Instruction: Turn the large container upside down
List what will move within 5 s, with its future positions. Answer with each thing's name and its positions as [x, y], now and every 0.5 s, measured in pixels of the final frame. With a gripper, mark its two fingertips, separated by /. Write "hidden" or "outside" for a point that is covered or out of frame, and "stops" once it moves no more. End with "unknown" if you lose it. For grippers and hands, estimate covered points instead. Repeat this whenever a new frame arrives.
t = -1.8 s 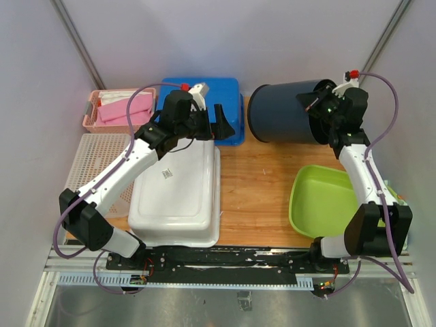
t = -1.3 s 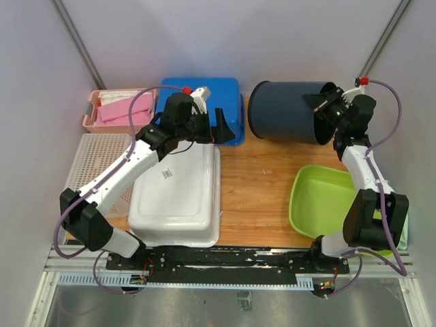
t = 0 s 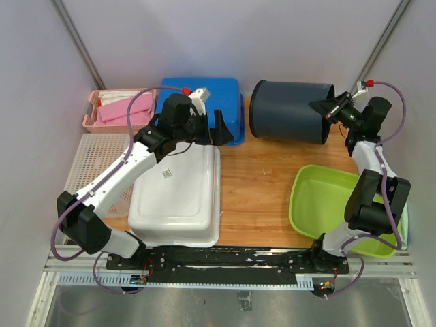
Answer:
dark blue bin: [291, 112] [290, 111] [288, 114] [286, 116] [284, 120] [282, 127] [289, 132] stops
robot's left gripper: [213, 136]/[233, 137] [214, 136]/[233, 138] [213, 137]/[233, 138] [224, 122]/[244, 126] [235, 117]/[252, 119] [246, 118]/[257, 120] [258, 137]/[269, 139] [244, 134]/[258, 138] [196, 134]/[216, 133] [186, 138]/[208, 137] [185, 142]/[207, 141]
robot's right gripper: [310, 104]/[311, 105] [311, 108]/[311, 108] [310, 117]/[311, 118] [306, 126]/[310, 133] [309, 130]/[316, 139] [316, 133]/[325, 142] [322, 120]/[340, 129] [295, 128]/[318, 131] [267, 123]/[290, 119] [253, 122]/[277, 115] [262, 124]/[273, 121]

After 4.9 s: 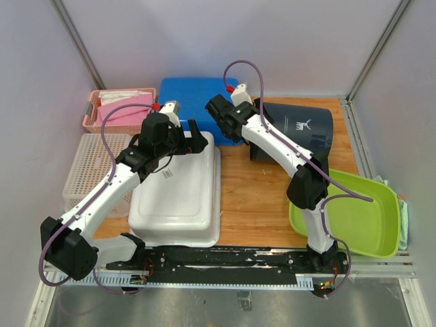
dark blue bin: [291, 134] [299, 134] [295, 135] [289, 137] [295, 136] [293, 126] [288, 117] [292, 106] [302, 100] stops
robot's left gripper: [185, 142]/[207, 141] [185, 144]/[207, 143] [186, 144]/[207, 143] [187, 145]/[208, 144] [186, 145]/[207, 144] [183, 148]/[204, 146] [180, 148]/[201, 147] [191, 138]/[212, 138] [197, 138]/[216, 139] [196, 144]/[215, 144] [201, 134]/[220, 136]
robot's right gripper: [261, 124]/[273, 121] [274, 126]/[275, 126] [289, 111]/[290, 111] [323, 102]/[324, 103] [325, 92]/[326, 92] [315, 72]/[315, 72] [312, 55]/[313, 55] [315, 93]/[330, 101] [309, 121]/[331, 126] [300, 103]/[321, 106] [274, 99]/[294, 99]

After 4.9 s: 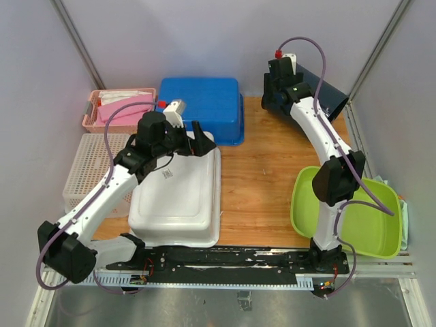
dark blue bin: [302, 100] [302, 100] [302, 100] [302, 100] [299, 102] [293, 106] [285, 114] [283, 116] [285, 115] [287, 121] [285, 122]
robot's left gripper: [197, 142]/[216, 143] [231, 105]/[247, 107] [230, 113]/[245, 114] [228, 114]/[244, 116] [226, 121]/[242, 123] [222, 119]/[239, 122] [229, 108]/[246, 111] [242, 106]/[256, 111] [253, 107]/[259, 109] [258, 120]/[259, 120] [257, 113]/[257, 113]
robot's right gripper: [274, 97]/[294, 97] [315, 124]/[335, 132] [311, 114]/[325, 123] [322, 103]/[332, 114] [316, 104]/[316, 104] [311, 112]/[310, 113] [306, 122]/[306, 123] [309, 124]/[308, 126] [309, 124]/[308, 126] [309, 125]/[308, 127] [314, 116]/[317, 123]

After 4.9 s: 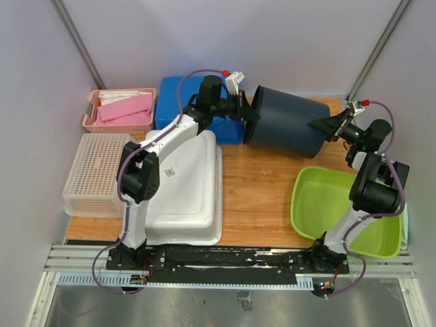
dark blue bin: [285, 122] [284, 121] [287, 116] [300, 113] [304, 112] [291, 110] [287, 108] [288, 107] [291, 106] [300, 109] [300, 110]
robot's left gripper: [258, 116]/[258, 116] [256, 111]/[257, 112] [275, 103]/[275, 104] [294, 98]/[295, 98] [295, 101]/[296, 102] [290, 97]/[290, 97] [293, 100]/[293, 100] [297, 103]/[297, 103] [302, 106]/[302, 107] [306, 115]/[317, 123] [285, 105]/[302, 116]
robot's right gripper: [313, 121]/[312, 126] [320, 127]/[332, 136] [318, 144]/[333, 154] [313, 152]/[326, 164] [313, 152]/[325, 163] [300, 150]/[308, 157] [291, 150]/[295, 153] [290, 150]/[292, 153] [289, 148]/[293, 152] [297, 146]/[303, 153] [305, 147]/[319, 154]

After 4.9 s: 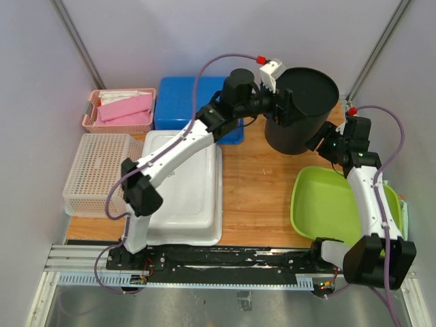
lime green tub: [346, 213] [346, 213] [346, 213] [325, 193] [279, 165] [259, 150] [285, 162] [276, 180] [287, 184] [282, 177] [273, 184]
robot's left gripper: [290, 106]/[306, 117] [225, 148]/[246, 158] [216, 155]/[238, 163] [209, 134]/[233, 140] [196, 121]/[220, 123] [198, 127]/[221, 128] [201, 129]/[223, 130] [203, 131]/[225, 132] [203, 130]/[225, 133] stops
robot's right gripper: [306, 144]/[319, 151] [293, 194]/[313, 198] [290, 207]/[299, 208] [280, 187]/[282, 188] [256, 162]/[257, 162] [246, 141]/[246, 142] [279, 155]/[279, 156] [292, 180]/[292, 181] [311, 185]/[310, 188] [302, 186]/[303, 192] [301, 209]/[317, 221]

